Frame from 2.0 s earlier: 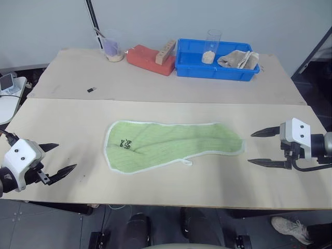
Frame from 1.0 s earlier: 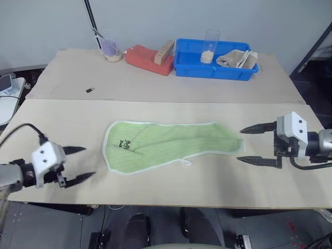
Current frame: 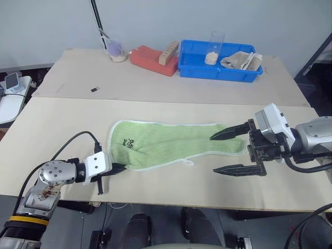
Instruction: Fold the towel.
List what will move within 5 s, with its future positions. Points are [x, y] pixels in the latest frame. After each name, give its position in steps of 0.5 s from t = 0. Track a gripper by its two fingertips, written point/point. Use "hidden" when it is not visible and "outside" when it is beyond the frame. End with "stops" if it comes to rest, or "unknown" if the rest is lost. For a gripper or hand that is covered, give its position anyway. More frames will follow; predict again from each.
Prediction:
green towel with white trim: [171, 144] [171, 142] [171, 140] [173, 137] [180, 94] [175, 88] [176, 142] [176, 146] [177, 142] stops
left gripper: [126, 165]/[126, 168] [118, 158]/[120, 162] [116, 153]/[119, 156] [108, 148]/[109, 150] [109, 56]/[111, 59] [96, 85]/[98, 87] [106, 159]/[107, 163] [110, 143]/[112, 146] [117, 123]/[119, 126] [110, 115]/[120, 130] [157, 123]/[158, 149]
right gripper: [210, 139]/[213, 170] [234, 143]/[234, 168] [233, 144]/[233, 156] [244, 144]/[242, 147] [250, 53]/[248, 56] [254, 91]/[253, 94] [253, 160]/[250, 164] [244, 141]/[241, 145] [241, 128]/[238, 131] [255, 112]/[241, 127] [264, 149]/[245, 153]

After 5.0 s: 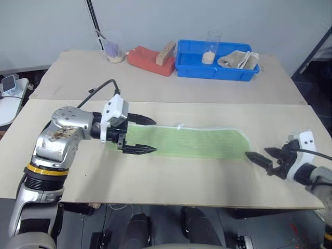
green towel with white trim: [176, 142] [176, 142] [186, 142] [209, 141] [186, 143] [183, 144] [183, 144] [183, 144] [185, 144] [203, 141] [213, 142]
left gripper: [157, 123]/[158, 149] [162, 129]/[162, 155] [161, 130]/[162, 156] [158, 126]/[160, 151] [158, 128]/[160, 156] [155, 128]/[159, 154] [124, 131]/[142, 140] [126, 154]/[142, 147] [138, 147]/[141, 147] [182, 131]/[184, 132] [225, 137]/[229, 143]
right gripper: [264, 149]/[245, 153] [251, 150]/[239, 149] [252, 140]/[250, 140] [280, 128]/[277, 128] [211, 139]/[208, 142] [195, 144]/[188, 150] [193, 126]/[183, 146] [188, 125]/[183, 150] [187, 128]/[185, 154] [234, 132]/[229, 157] [251, 139]/[242, 165]

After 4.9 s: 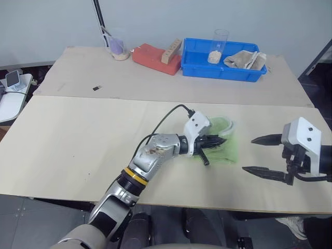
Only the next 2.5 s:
green towel with white trim: [213, 142] [212, 142] [212, 142] [212, 142] [220, 123] [222, 119]
left gripper: [225, 139]/[227, 140] [227, 129]/[237, 154] [169, 125]/[170, 153] [153, 122]/[157, 152] [147, 115]/[153, 145] [125, 110]/[137, 136]
right gripper: [251, 142]/[242, 168] [255, 130]/[241, 154] [234, 128]/[219, 138] [224, 136]/[218, 137] [233, 119]/[229, 118] [255, 101]/[239, 106]

